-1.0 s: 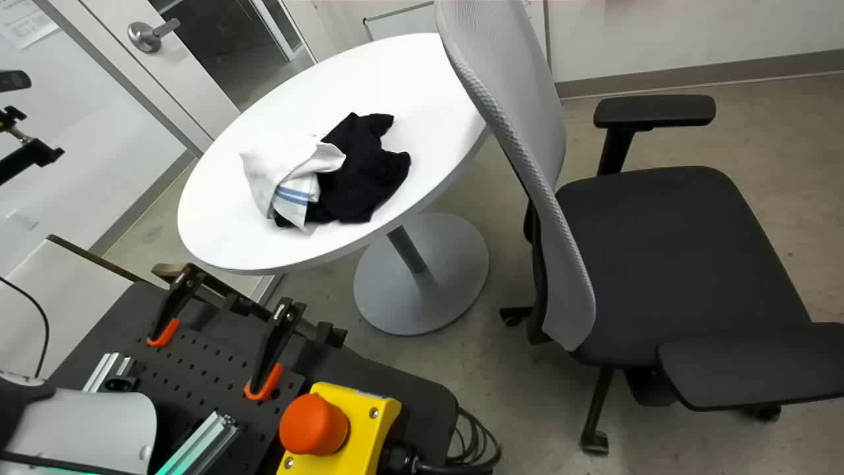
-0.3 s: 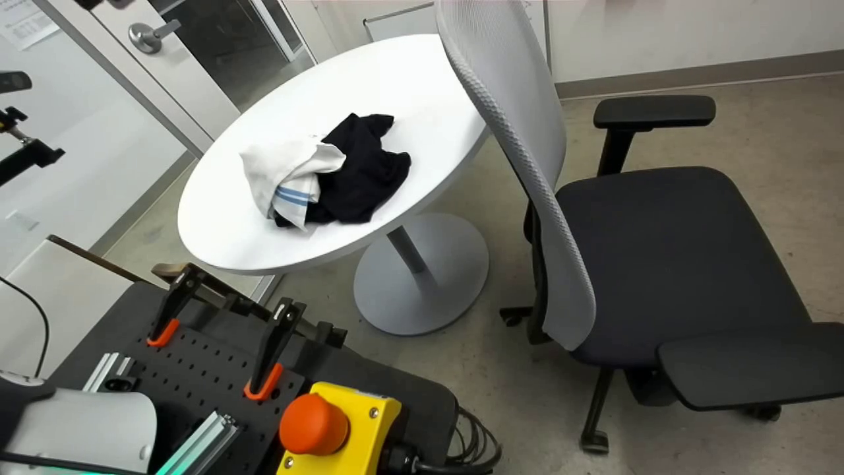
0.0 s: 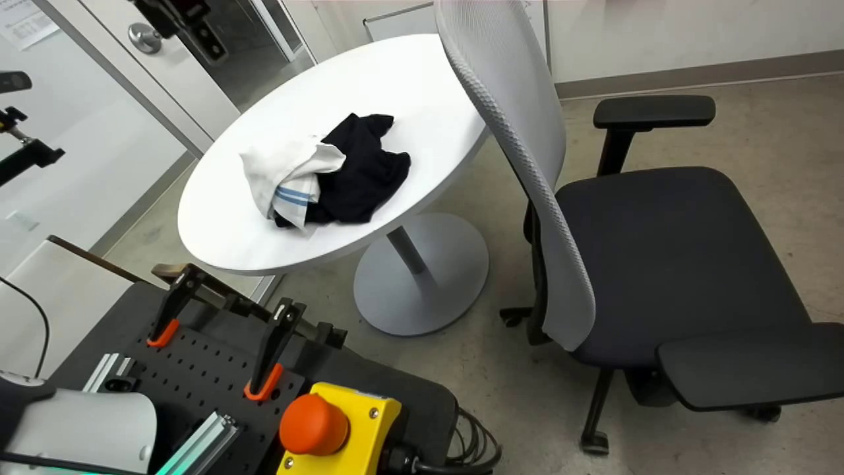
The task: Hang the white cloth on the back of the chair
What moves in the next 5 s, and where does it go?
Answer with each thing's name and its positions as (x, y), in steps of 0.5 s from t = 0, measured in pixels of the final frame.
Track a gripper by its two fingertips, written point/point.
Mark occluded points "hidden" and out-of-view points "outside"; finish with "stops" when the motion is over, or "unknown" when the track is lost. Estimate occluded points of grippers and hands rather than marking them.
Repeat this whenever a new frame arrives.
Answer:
white cloth with blue stripes: (289, 178) (289, 178) (289, 178) (289, 178) (289, 178) (289, 178) (287, 178) (285, 174) (273, 157) (250, 118) (221, 76)
gripper: (220, 59)/(177, 36) (277, 104)/(234, 71) (314, 122)/(277, 95) (336, 139)/(304, 115) (339, 147)/(309, 124) (334, 151)/(311, 131) (326, 154)/(320, 148) (321, 148)/(320, 148) (277, 113)/(276, 113) (199, 46)/(198, 45) outside

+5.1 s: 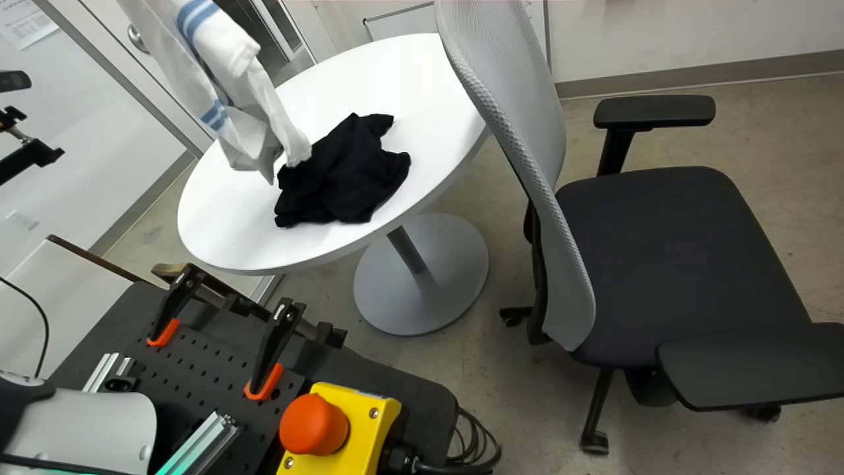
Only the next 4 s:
white cloth with blue stripes: (216, 70) (226, 86) (293, 70) (325, 77) (364, 76) (423, 74) (440, 75) (464, 82) (479, 89)

